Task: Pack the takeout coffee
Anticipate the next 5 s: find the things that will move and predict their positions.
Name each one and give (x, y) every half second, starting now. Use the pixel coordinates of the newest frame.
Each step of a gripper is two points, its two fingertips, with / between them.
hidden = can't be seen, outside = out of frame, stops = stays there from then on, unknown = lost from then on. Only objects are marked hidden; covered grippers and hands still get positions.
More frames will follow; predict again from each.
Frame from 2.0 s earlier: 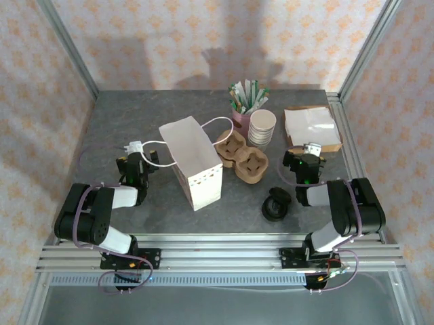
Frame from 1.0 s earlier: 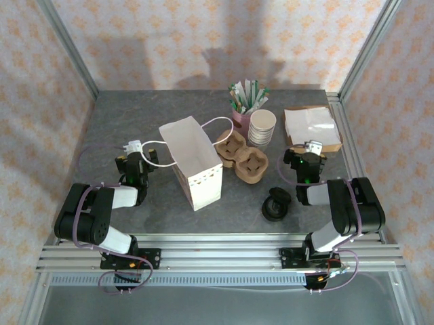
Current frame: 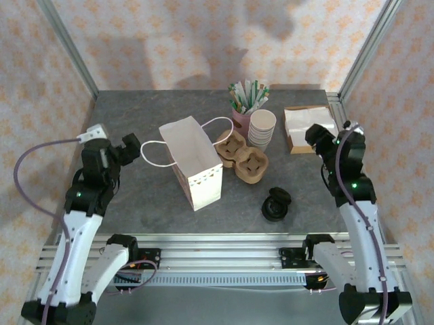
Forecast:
paper coffee cup: (262, 125) (262, 125) (262, 125) (262, 125) (262, 125) (263, 120) (265, 114) (270, 110) (266, 134) (250, 173) (243, 192)
robot's left gripper: (103, 149)/(129, 137) (115, 159)/(136, 152) (113, 161)/(132, 156) (115, 161)/(134, 156) stops
robot's right gripper: (314, 128)/(328, 140) (277, 124)/(285, 129) (275, 122)/(280, 127) (274, 119)/(278, 122) (274, 120)/(277, 123) (274, 121)/(274, 122) (277, 115)/(277, 115) (286, 105)/(286, 105) (287, 133)/(287, 133) (269, 167)/(269, 167) (254, 192)/(254, 192)

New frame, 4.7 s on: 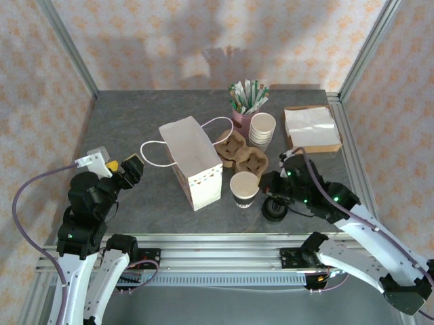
paper coffee cup: (244, 189) (242, 194) (240, 199) stops
robot's right gripper: (260, 181)/(260, 181) (252, 192)/(252, 192) (253, 194)/(254, 194) (252, 189)/(257, 192) (268, 178)/(281, 184) (276, 185)/(293, 196) (275, 187)/(293, 199) (275, 187)/(292, 197) (275, 188)/(291, 198) (276, 187)/(291, 196) (281, 180)/(294, 188)

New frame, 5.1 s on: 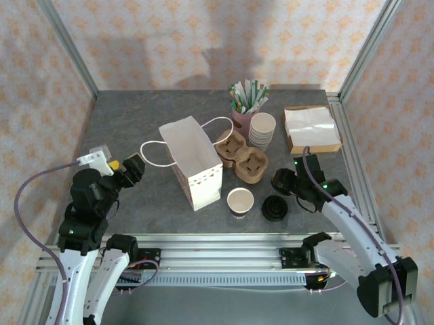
black cup lid: (282, 186) (264, 179) (251, 186) (244, 193) (242, 196) stops
robot's left gripper: (118, 160)/(138, 154) (118, 160)/(138, 154) (123, 171)/(141, 164) (137, 190)/(153, 182) (158, 207)/(171, 199) (180, 213)/(196, 210) (189, 207)/(205, 204) (183, 202)/(200, 197) (180, 201)/(198, 195) (184, 207)/(201, 203) (194, 213)/(209, 211)
robot's right gripper: (278, 178)/(293, 185) (258, 176)/(274, 177) (245, 185)/(261, 182) (238, 194)/(254, 189) (236, 197)/(252, 192) stops

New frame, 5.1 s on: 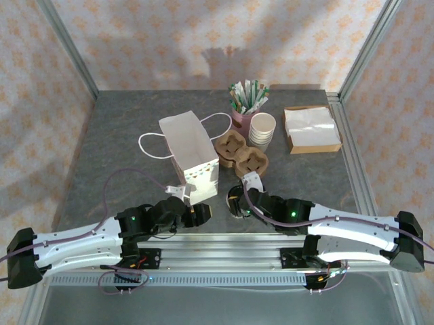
robot's left gripper: (196, 212)/(210, 210) (201, 209)/(214, 207) (202, 211)/(216, 208) (202, 211)/(216, 209) (202, 211)/(217, 209) (204, 209)/(219, 207) (204, 209)/(219, 206) (205, 209)/(219, 205) (204, 207)/(218, 203) (200, 206)/(214, 202) (198, 205)/(213, 202)
robot's right gripper: (234, 198)/(250, 191) (232, 199)/(249, 192) (231, 199)/(247, 192) (232, 200)/(248, 192) (234, 200)/(250, 193) (236, 199)/(252, 194) (234, 199)/(251, 195) (229, 200)/(246, 197) (228, 199)/(246, 197) (225, 199)/(244, 196) (226, 202)/(246, 199)

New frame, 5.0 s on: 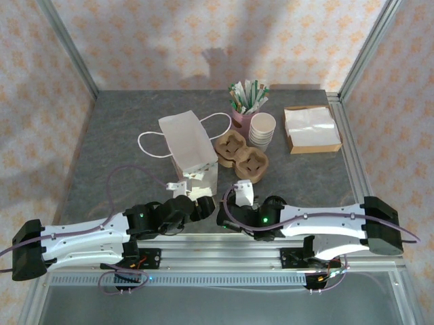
robot's left gripper: (198, 205)/(213, 202) (197, 205)/(212, 202) (196, 206)/(211, 202) (196, 206)/(211, 202) (196, 206)/(210, 203) (196, 206)/(210, 203) (196, 206)/(210, 203) (198, 209)/(213, 205) (199, 208)/(214, 205) (206, 207)/(217, 205) (205, 200)/(217, 201)
robot's right gripper: (226, 202)/(246, 199) (226, 198)/(245, 196) (224, 201)/(245, 198) (225, 200)/(243, 197) (231, 201)/(250, 199) (232, 203)/(250, 199) (231, 201)/(250, 199) (229, 201)/(251, 198) (231, 200)/(253, 198) (236, 194)/(254, 193) (246, 179)/(264, 175)

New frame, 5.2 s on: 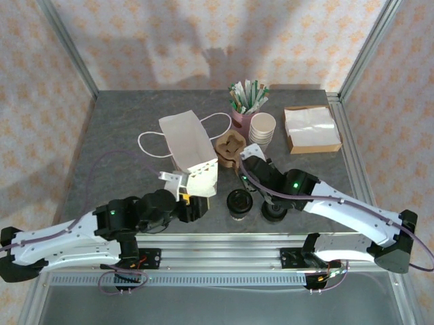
brown pulp cup carrier: (242, 155) (242, 155) (242, 155) (242, 155) (242, 155) (242, 155) (241, 155) (241, 154) (240, 152) (248, 157) (265, 160)
robot's left gripper: (193, 196)/(208, 199) (169, 183)/(186, 188) (154, 173)/(169, 171) (150, 171)/(165, 167) (150, 172)/(165, 167) (151, 172)/(165, 167) (151, 172)/(165, 167) (152, 171)/(165, 167) (152, 171)/(165, 167) (147, 168)/(162, 163) (141, 152)/(162, 147)
robot's right gripper: (246, 172)/(260, 165) (253, 155)/(258, 151) (243, 156)/(248, 150) (238, 156)/(245, 149) (238, 157)/(246, 148) (237, 158)/(245, 149) (238, 157)/(245, 149) (238, 156)/(244, 149) (237, 154)/(243, 148) (245, 156)/(253, 150) (261, 159)/(271, 155)

